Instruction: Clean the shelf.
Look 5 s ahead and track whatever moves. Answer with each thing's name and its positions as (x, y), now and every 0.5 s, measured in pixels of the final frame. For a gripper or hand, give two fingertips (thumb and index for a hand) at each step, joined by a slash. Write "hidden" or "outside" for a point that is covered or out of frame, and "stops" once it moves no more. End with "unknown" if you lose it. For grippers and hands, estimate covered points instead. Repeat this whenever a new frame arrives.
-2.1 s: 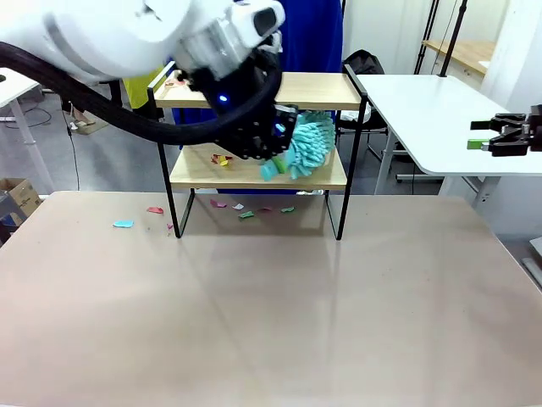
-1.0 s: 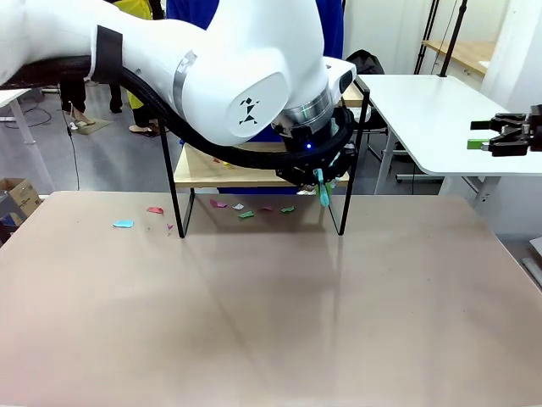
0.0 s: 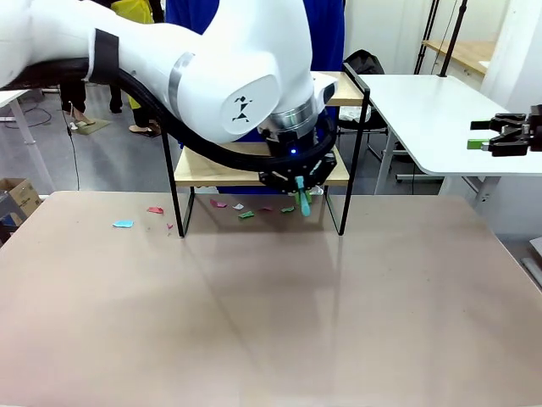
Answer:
turquoise microfiber duster: (297, 164) (242, 167) (187, 170) (197, 155) (258, 152) (270, 180) (246, 225) (184, 260) (168, 271) stops
yellow paper scrap: hidden hidden (127, 231) (112, 233) stops
red paper scrap: hidden hidden (161, 209) (158, 224) stops
human hand: outside outside outside outside outside outside outside outside outside (300, 183)/(302, 190) (268, 185)/(268, 192)
robot's left gripper: (309, 199)/(303, 200) (264, 203)/(257, 204) (189, 211)/(182, 212) (213, 183)/(206, 184) (261, 171)/(254, 172) (249, 200)/(242, 200) (183, 240)/(178, 238) (83, 259)/(82, 256) (60, 268)/(60, 265) stops

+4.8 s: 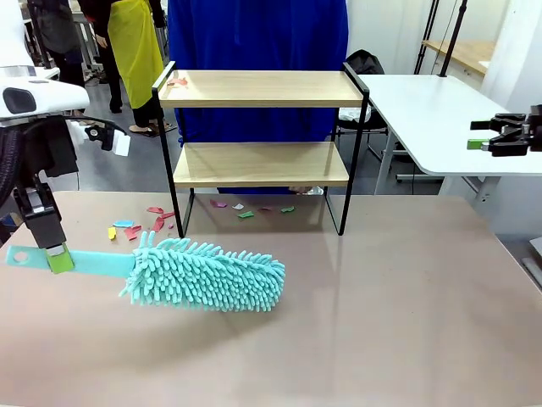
turquoise microfiber duster: (171, 272) (171, 272) (171, 272) (171, 272) (171, 272) (218, 243) (257, 220) (262, 222) (271, 219) (280, 215) (286, 213)
human hand: (293, 182)/(290, 189) (229, 190)/(235, 196) (227, 202)/(233, 206) (227, 202)/(232, 206) (227, 202)/(232, 207) outside outside outside outside outside outside
robot's left gripper: (64, 269)/(64, 266) (64, 269)/(64, 265) (64, 269)/(64, 265) (64, 269)/(64, 265) (67, 269)/(66, 266) (134, 247)/(130, 246) (211, 238)/(205, 238) (223, 242)/(217, 242) (280, 239)/(273, 240) (296, 250)/(290, 250) (305, 245)/(299, 245)

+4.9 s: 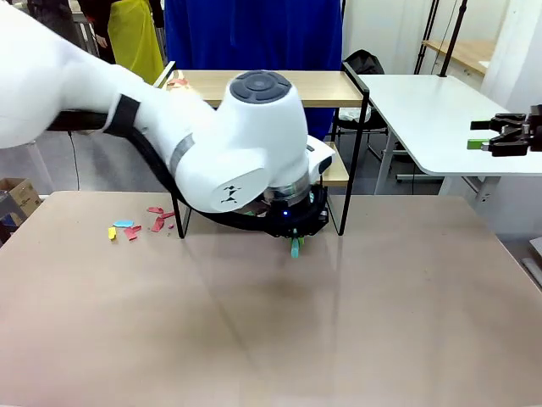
turquoise microfiber duster: (288, 212) (278, 219) (269, 226) (230, 231) (196, 230) (193, 237) (173, 257) (152, 277) (139, 254) (137, 260) (135, 263)
green paper scrap: (246, 215) hidden hidden hidden hidden (168, 229) (168, 229) (168, 229) hidden hidden hidden
robot's left gripper: (302, 243)/(296, 243) (314, 258)/(308, 258) (302, 262)/(296, 262) (211, 276)/(205, 277) (191, 274)/(185, 275) (206, 260)/(200, 261) (188, 278)/(182, 277) (86, 302)/(82, 299) (29, 259)/(26, 254) (24, 276)/(21, 271) (23, 276)/(20, 271)

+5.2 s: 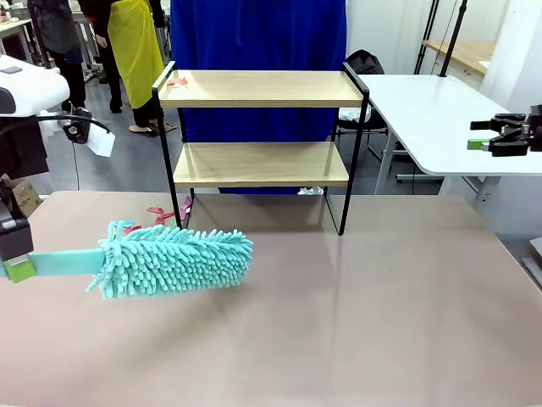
turquoise microfiber duster: (135, 262) (206, 254) (257, 227) (285, 212) (288, 210) (287, 210) (287, 210) (287, 212) (286, 213) (287, 216) (287, 218)
robot's left gripper: (24, 275)/(21, 270) (93, 261)/(92, 255) (147, 239)/(147, 234) (177, 226)/(177, 220) (176, 227)/(176, 222) (176, 227)/(176, 222) (176, 227)/(176, 221) (175, 227)/(175, 222) (175, 228)/(175, 222) (174, 234)/(173, 213) (159, 203)/(163, 177)
robot's right gripper: (471, 126)/(469, 142) (443, 101)/(456, 117) (401, 143)/(427, 153) (400, 149)/(427, 158) (393, 192)/(416, 212) (376, 201)/(399, 222) (351, 196)/(367, 212) (347, 204)/(357, 213) (351, 213)/(355, 217) stops

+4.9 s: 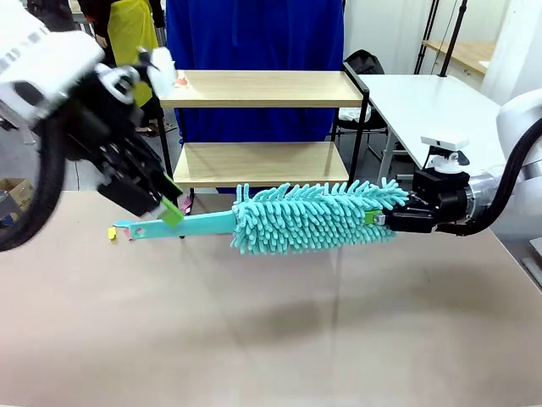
turquoise microfiber duster: (287, 218) (287, 220) (288, 180) (312, 49) (427, 26) (493, 36) (484, 95) (477, 131) stops
human hand: outside outside outside outside outside outside outside outside outside (418, 134)/(410, 151) (430, 109)/(416, 130)
robot's left gripper: (175, 216)/(176, 193) (31, 183)/(54, 148) outside/(22, 158) stops
robot's right gripper: (352, 215)/(356, 219) (352, 216)/(357, 220) (353, 212)/(357, 216) (405, 62)/(409, 66) (517, 10)/(514, 12) outside (520, 125)/(514, 124) (506, 144)/(501, 143) stops

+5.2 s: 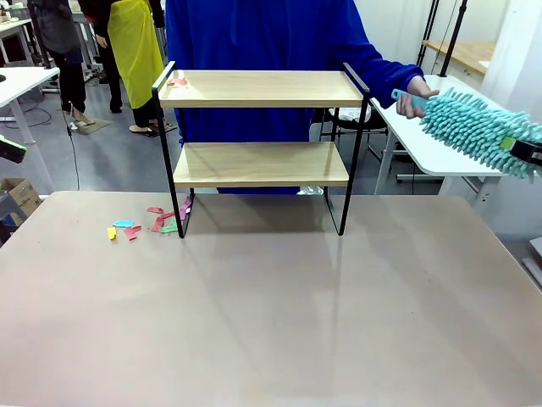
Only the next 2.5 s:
human hand: (437, 92)/(420, 115) (430, 97)/(418, 116) (425, 96)/(415, 114) (425, 97)/(414, 115) (423, 103)/(413, 120) (423, 107)/(416, 124)
robot's right gripper: (513, 144)/(501, 142) (518, 144)/(502, 140) outside outside outside outside

